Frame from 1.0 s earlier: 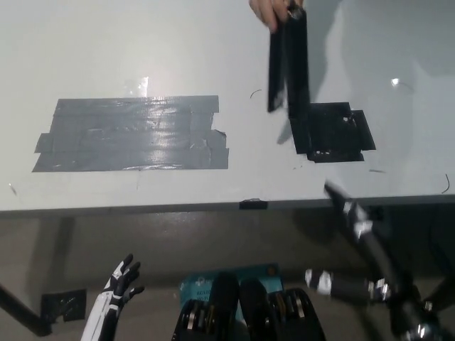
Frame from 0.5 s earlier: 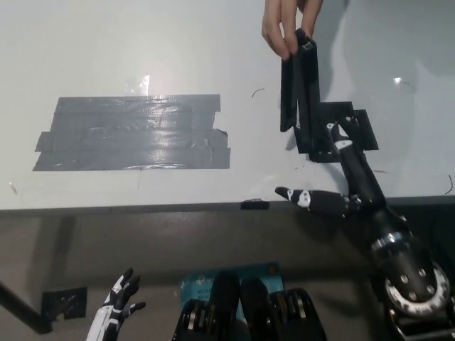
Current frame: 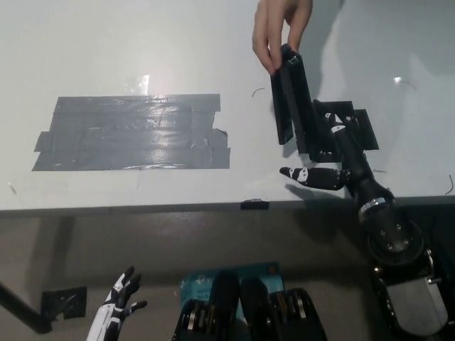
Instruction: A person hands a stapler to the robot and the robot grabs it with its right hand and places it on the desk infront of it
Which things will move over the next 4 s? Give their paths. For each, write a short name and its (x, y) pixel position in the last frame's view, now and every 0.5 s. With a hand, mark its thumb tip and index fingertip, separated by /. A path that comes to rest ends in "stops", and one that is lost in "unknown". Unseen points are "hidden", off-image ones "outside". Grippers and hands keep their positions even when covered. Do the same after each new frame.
black stapler: (294, 97) (304, 91) (299, 96) (308, 105) (310, 81) (287, 83) (273, 125) (275, 138) (276, 143)
right robot hand: (281, 170)/(328, 114) (276, 134)/(324, 72) (273, 132)/(314, 78) (293, 126)/(321, 95) (297, 104)/(326, 70) (279, 106)/(298, 67) (275, 145)/(276, 101) (290, 154)/(277, 101) (297, 78)/(299, 40)
left robot hand: (146, 303)/(132, 268) (147, 294)/(134, 259) (148, 294)/(135, 259) (151, 296)/(137, 258) (155, 294)/(139, 254) (155, 287)/(139, 245) (156, 284)/(139, 239) (157, 287)/(140, 238) (158, 287)/(140, 236)
human hand: (293, 51)/(278, 68) (304, 45)/(289, 63) (298, 53)/(282, 70) (307, 67)/(286, 85) (325, 47)/(291, 70) outside outside outside outside

